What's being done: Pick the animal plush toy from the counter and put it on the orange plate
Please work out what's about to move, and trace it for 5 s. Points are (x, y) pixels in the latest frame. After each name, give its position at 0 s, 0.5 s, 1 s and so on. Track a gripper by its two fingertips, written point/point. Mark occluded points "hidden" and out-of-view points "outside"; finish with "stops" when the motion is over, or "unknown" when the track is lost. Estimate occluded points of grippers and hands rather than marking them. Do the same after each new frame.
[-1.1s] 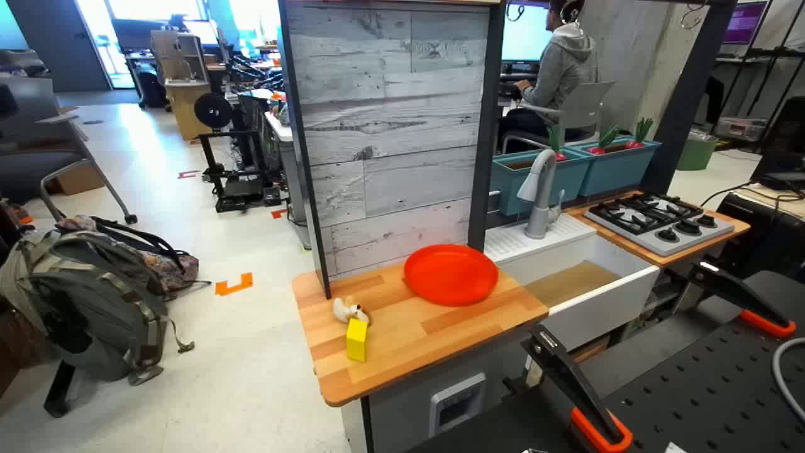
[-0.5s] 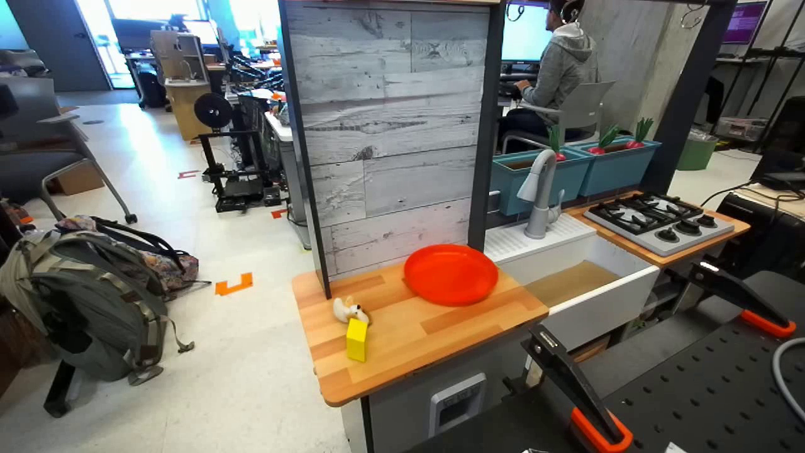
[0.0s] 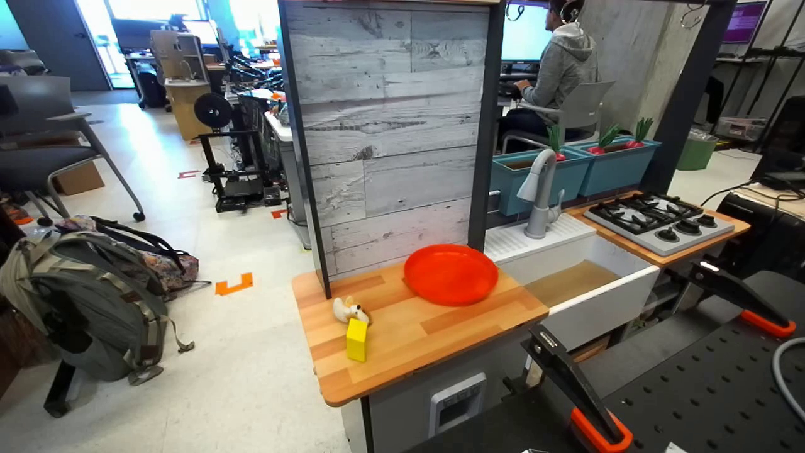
small white plush animal: (350, 312) (350, 312) (350, 312) (350, 312) (350, 312) (350, 312) (350, 312) (351, 312) (355, 299) (392, 274) (441, 260)
gripper: outside (560, 108)/(525, 134) (527, 143)/(492, 171) (491, 180)/(446, 203) (443, 258)/(397, 278) (388, 279)/(339, 298) (370, 294)/(330, 309) (357, 313)/(344, 318) (354, 304)/(348, 306) (388, 268)/(382, 271) (449, 254)/(444, 256)

